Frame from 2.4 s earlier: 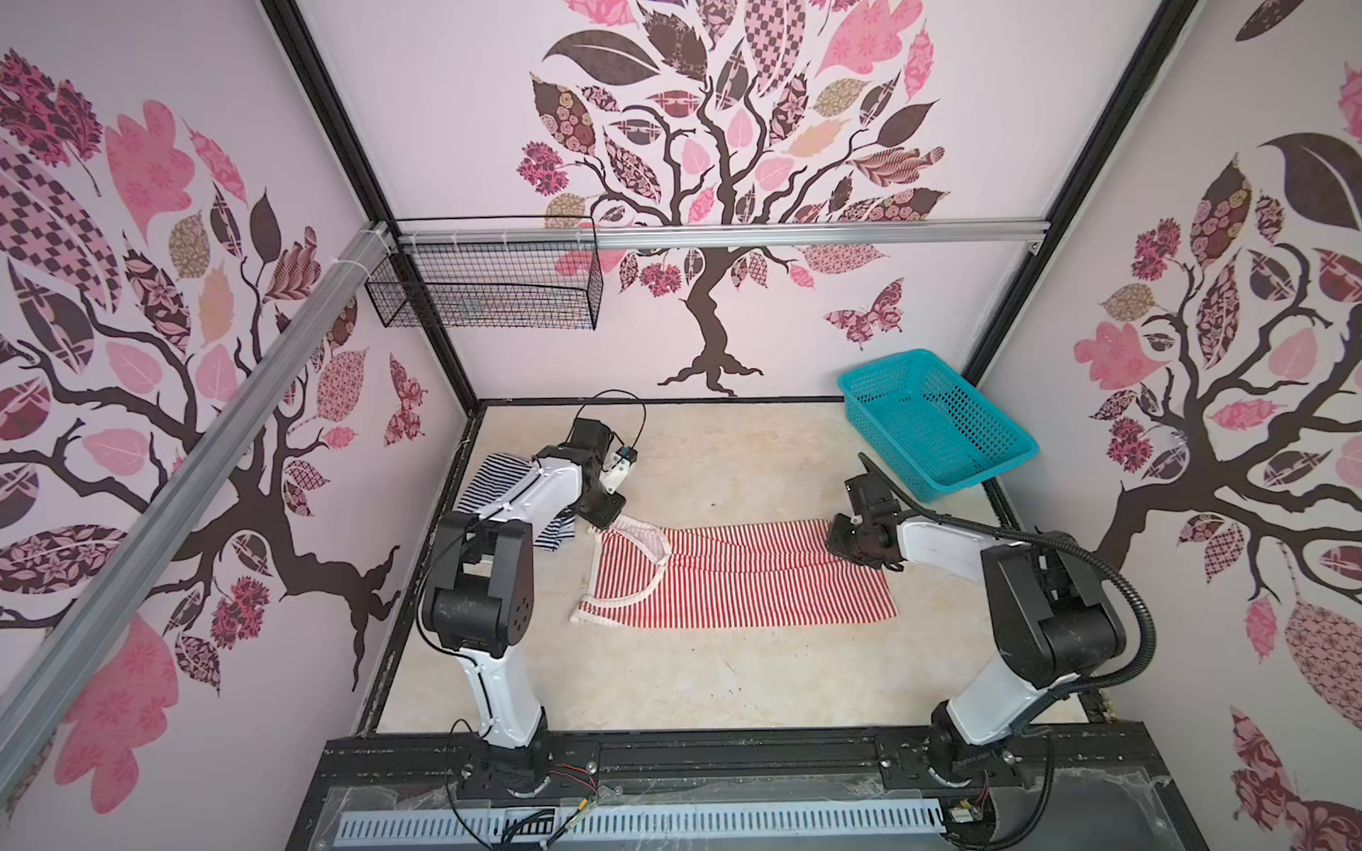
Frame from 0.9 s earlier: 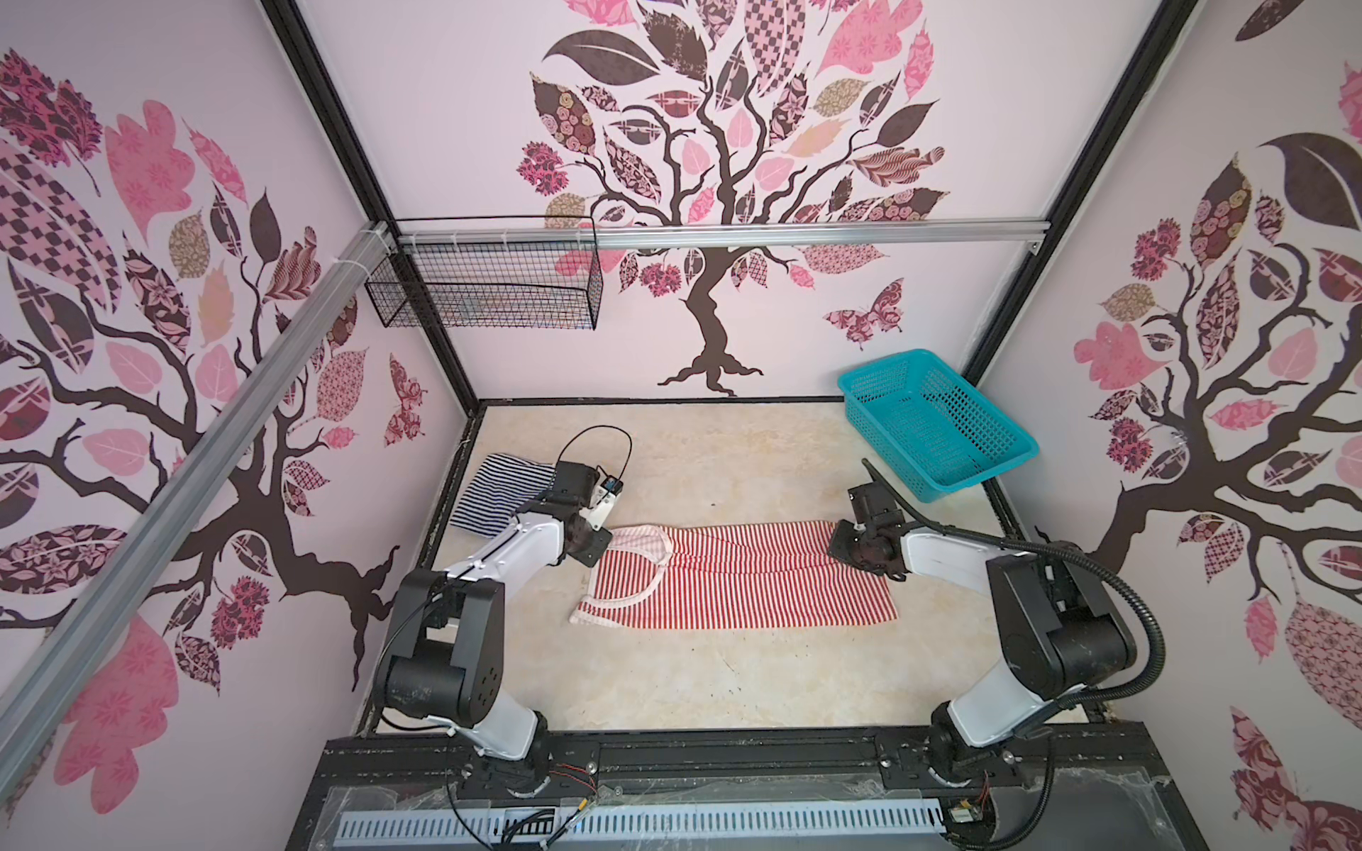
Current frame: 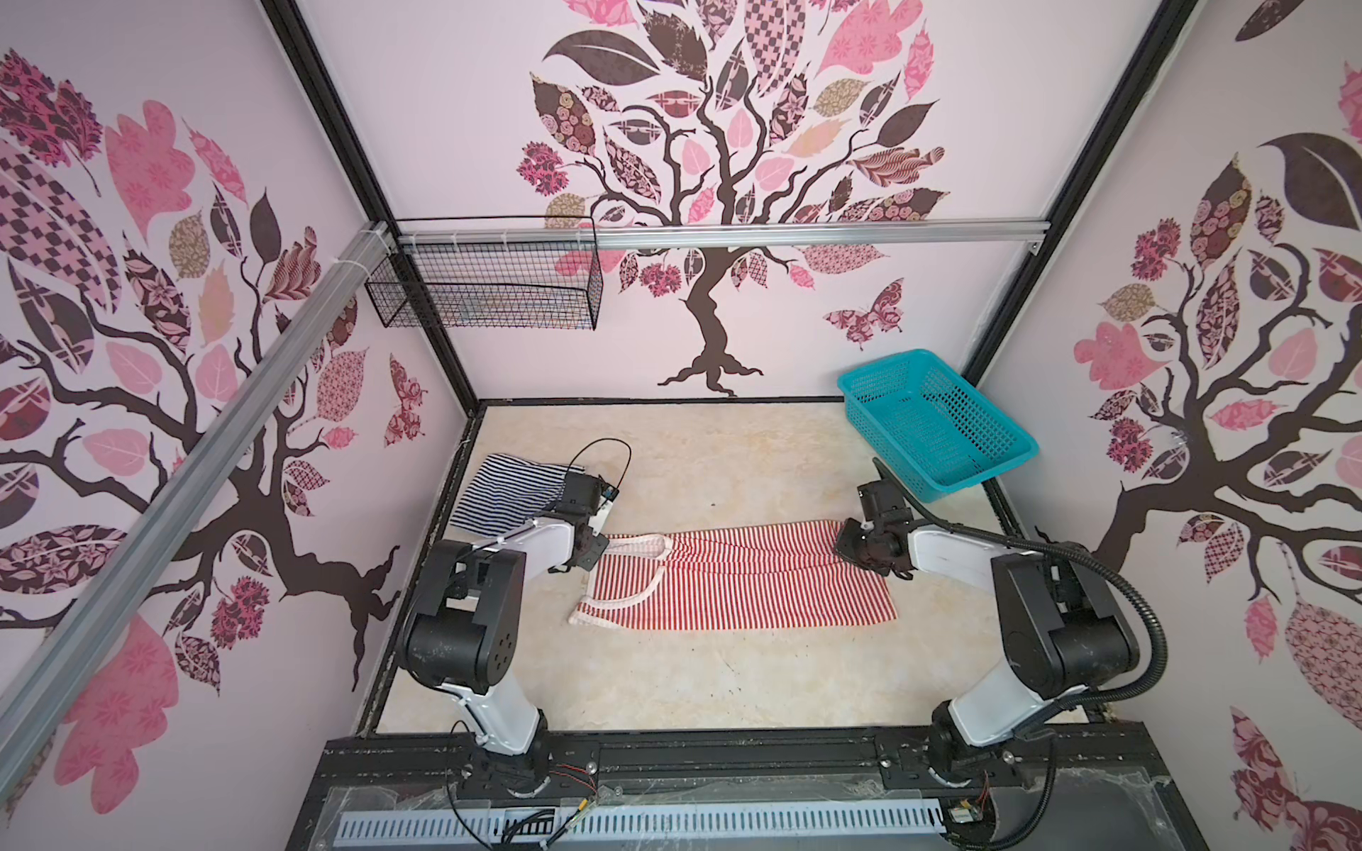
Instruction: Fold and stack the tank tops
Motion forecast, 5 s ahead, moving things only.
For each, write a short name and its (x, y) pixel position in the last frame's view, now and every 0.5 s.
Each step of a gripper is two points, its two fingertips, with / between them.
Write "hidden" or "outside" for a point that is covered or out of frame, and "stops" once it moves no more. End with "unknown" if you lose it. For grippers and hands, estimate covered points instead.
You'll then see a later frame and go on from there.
red and white striped tank top: (736, 577) (738, 580) (738, 581) (738, 579) (742, 574) (746, 566) (707, 574) stops
left gripper: (596, 566)/(587, 570) (612, 538)/(602, 542) (670, 544)/(659, 548) (681, 551)/(670, 555) (687, 542)/(676, 546) (716, 488)/(705, 492) (700, 501)/(687, 507) (656, 591)/(634, 604) (661, 673)/(644, 684) (672, 680)/(655, 690) (677, 700)/(661, 710)
right gripper: (834, 547)/(838, 555) (836, 550)/(840, 559) (836, 551)/(841, 560) (835, 552)/(840, 561) (834, 564)/(838, 572) (808, 616)/(813, 625) (724, 651)/(730, 662) (779, 628)/(783, 643) (774, 659)/(781, 674) (771, 672)/(777, 683) (774, 674)/(779, 684)

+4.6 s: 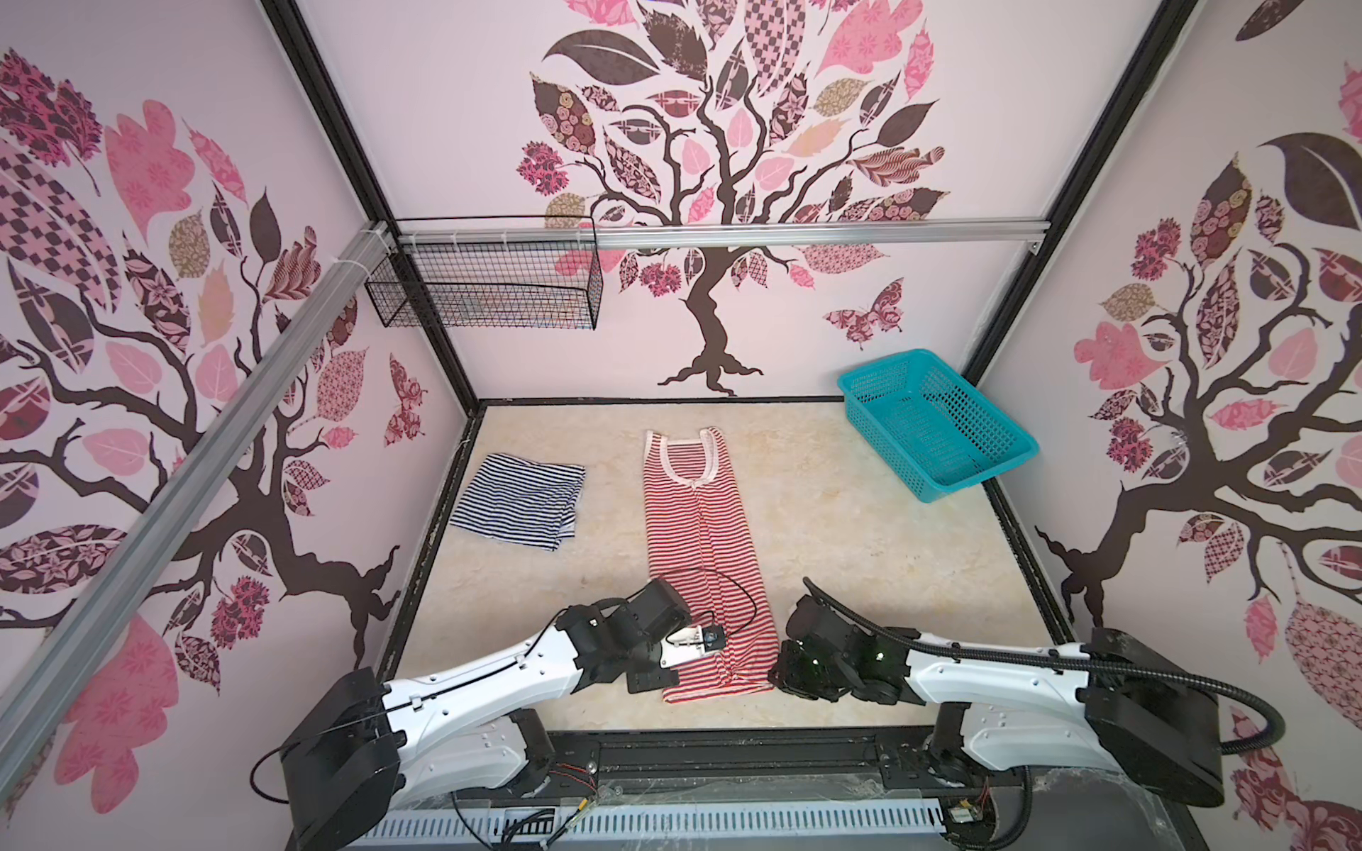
red and white striped tank top: (704, 574) (706, 573) (707, 574) (707, 580) (713, 572) (717, 559) (715, 552) (711, 546) (703, 538) (694, 530) (685, 517)
left gripper: (675, 681)/(658, 691) (677, 704)/(662, 715) (681, 717)/(667, 728) (693, 717)/(681, 728) (704, 684)/(690, 695) (692, 617)/(676, 628) (681, 583)/(666, 593) (670, 558)/(657, 569) (661, 544)/(649, 553) (651, 532)/(641, 540) (651, 523)/(643, 530)
right gripper: (770, 674)/(777, 685) (775, 674)/(779, 684) (779, 672)/(783, 681) (789, 665)/(793, 673) (797, 626)/(801, 634) (783, 554)/(787, 563) (754, 525)/(758, 533) (723, 510)/(728, 516) (718, 502)/(722, 508) stops

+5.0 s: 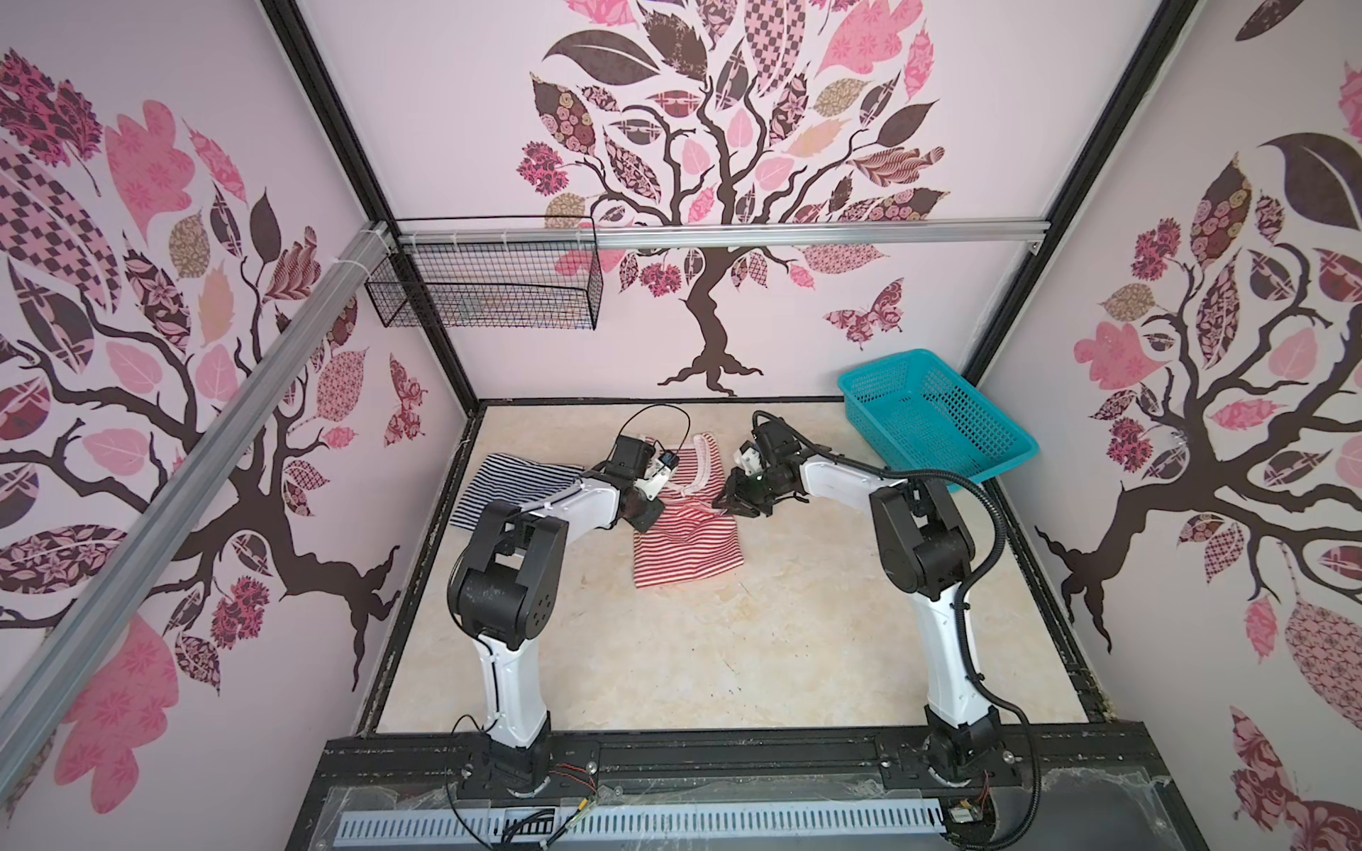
left gripper: (651, 523)/(643, 530) (646, 511)/(636, 519) (649, 511)/(639, 519) (653, 518)/(644, 524) (648, 555)/(636, 564) (643, 608)/(626, 621) (645, 608)/(628, 621) (647, 608)/(630, 620) (649, 608)/(632, 619) (664, 621)/(647, 630) (670, 617)/(654, 625)
right gripper: (715, 500)/(719, 506) (718, 484)/(724, 495) (712, 485)/(719, 497) (701, 494)/(709, 504) (714, 525)/(723, 536) (734, 570)/(747, 583) (734, 571)/(745, 582) (734, 572)/(743, 580) (734, 572)/(741, 579) (747, 576)/(751, 582) (749, 578)/(753, 585)

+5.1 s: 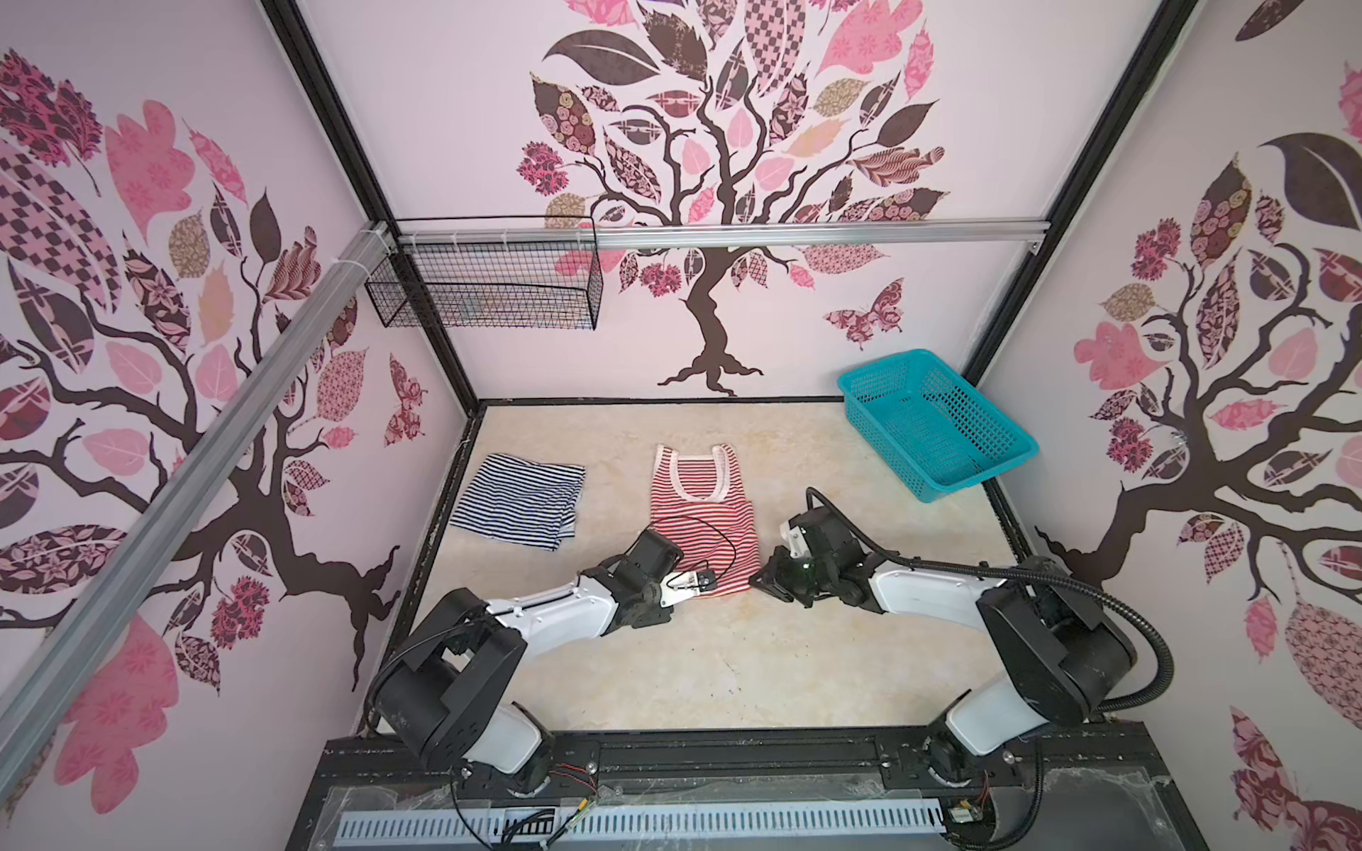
red and white striped tank top: (702, 525) (698, 532) (725, 585) (735, 606) (725, 595) (713, 583) (705, 577) (705, 572) (711, 562) (709, 558) (717, 549)
left gripper: (670, 615)/(656, 623) (675, 621)/(660, 630) (708, 653)/(696, 660) (716, 645)/(706, 652) (694, 615)/(684, 622) (667, 587)/(660, 595) (653, 557)/(646, 564) (653, 533)/(645, 540) (658, 521)/(649, 530) (666, 531)/(656, 538) (670, 534)/(660, 540)
right gripper: (749, 579)/(753, 585) (749, 570)/(753, 577) (784, 590)/(788, 596) (784, 574)/(788, 580) (748, 537)/(752, 543) (716, 522)/(720, 529) (707, 523)/(712, 529) (719, 522)/(724, 529) (728, 511)/(734, 519) (722, 520)/(729, 528) (730, 523)/(737, 531)

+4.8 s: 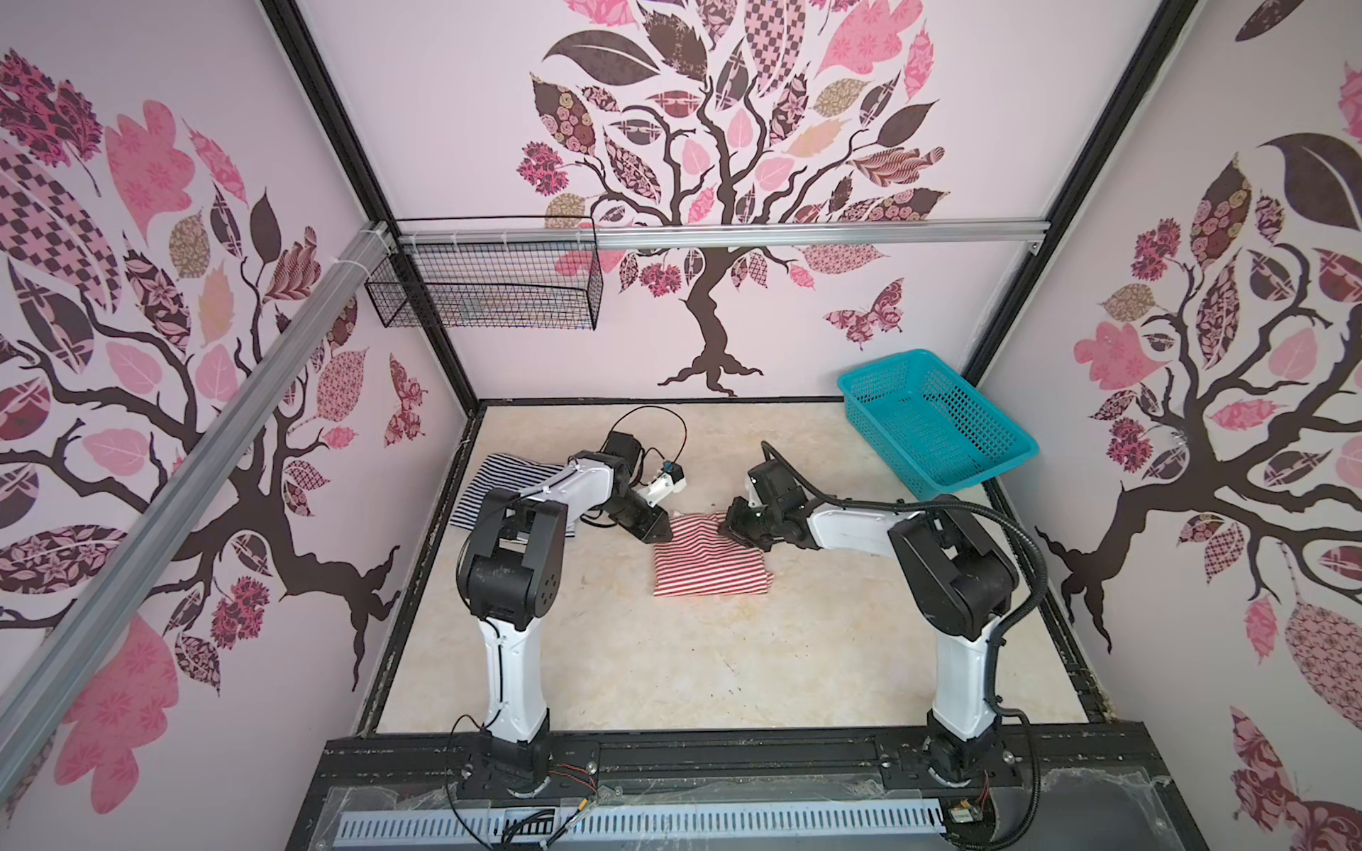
red and white striped tank top: (709, 555) (730, 540) (730, 543) (732, 546) (737, 550) (738, 551) (737, 552) (743, 557) (781, 574) (792, 579) (792, 579)
navy and white striped tank top: (517, 500) (517, 500) (517, 500) (517, 500) (517, 500) (518, 500) (528, 505) (572, 530) (635, 560) (645, 566) (645, 566)
left gripper: (670, 536)/(660, 543) (670, 530)/(660, 536) (680, 524)/(669, 532) (700, 552)/(690, 559) (706, 561)/(695, 567) (634, 532)/(623, 539) (559, 507)/(549, 513) (600, 532)/(589, 536) (666, 556)/(655, 560) (710, 554)/(698, 560) (747, 543)/(733, 551)
right gripper: (719, 525)/(726, 534) (747, 519)/(753, 528) (741, 501)/(749, 512) (750, 505)/(758, 516) (765, 506)/(773, 517) (751, 518)/(761, 529) (727, 540)/(738, 551) (734, 562)/(745, 572) (774, 569)/(786, 582) (801, 577)/(813, 594) (827, 604)/(838, 623)

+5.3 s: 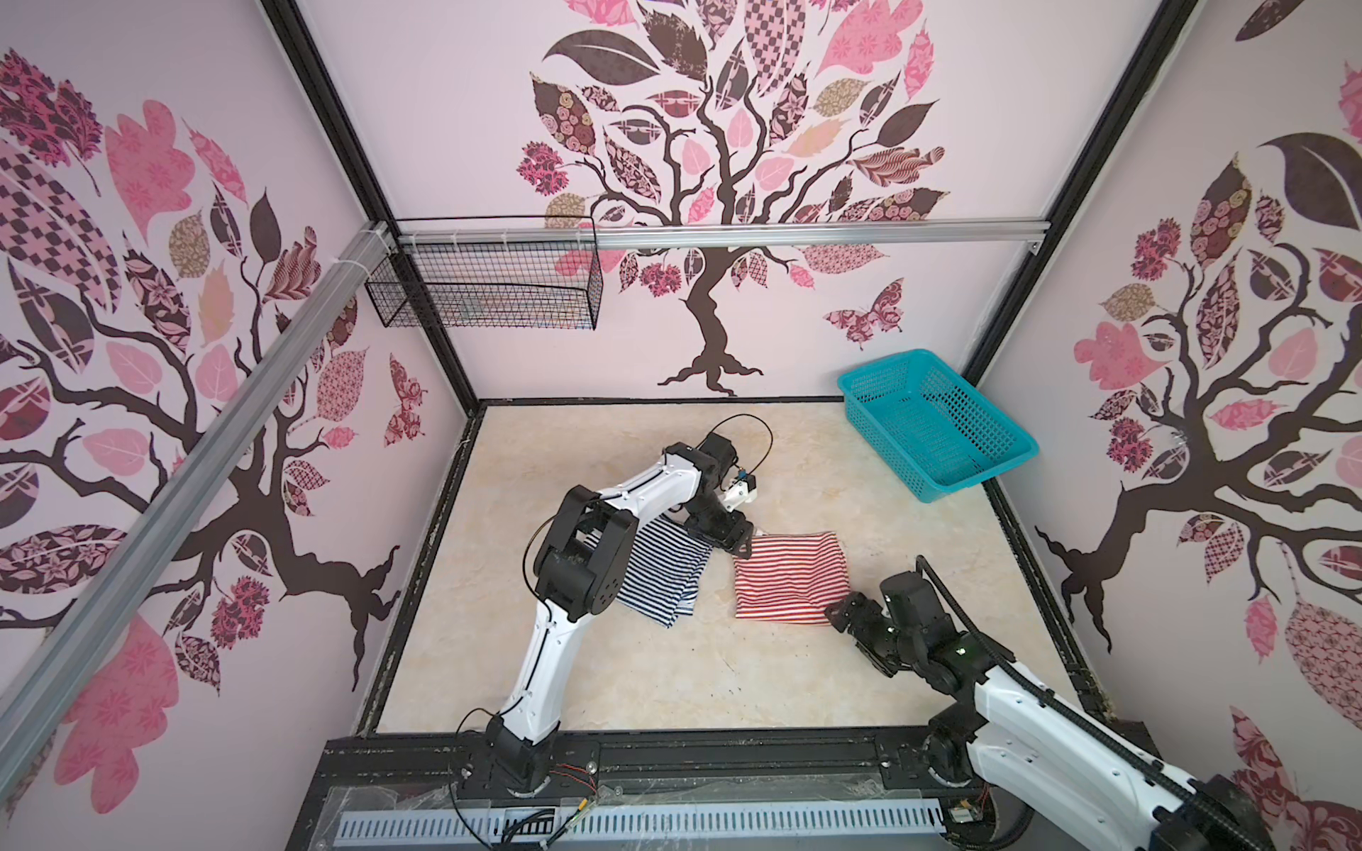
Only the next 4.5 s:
red and white striped tank top: (792, 579) (792, 577) (790, 577) (786, 581) (745, 539) (673, 508) (639, 541) (638, 558) stops
left gripper: (751, 549)/(738, 557) (766, 555)/(756, 562) (762, 555)/(756, 560) (760, 557)/(753, 562) (721, 514)/(715, 518) (653, 480)/(647, 485) (620, 505)/(613, 509) (620, 526)/(610, 532) (614, 538)/(602, 546) (606, 547)/(594, 555)
right gripper: (826, 611)/(838, 628) (821, 594)/(832, 613) (828, 604)/(834, 615) (826, 610)/(832, 619) (778, 572)/(783, 579) (704, 543)/(708, 550) (655, 574)/(659, 582) (650, 598)/(656, 607) (663, 570)/(670, 581) (675, 538)/(683, 551)

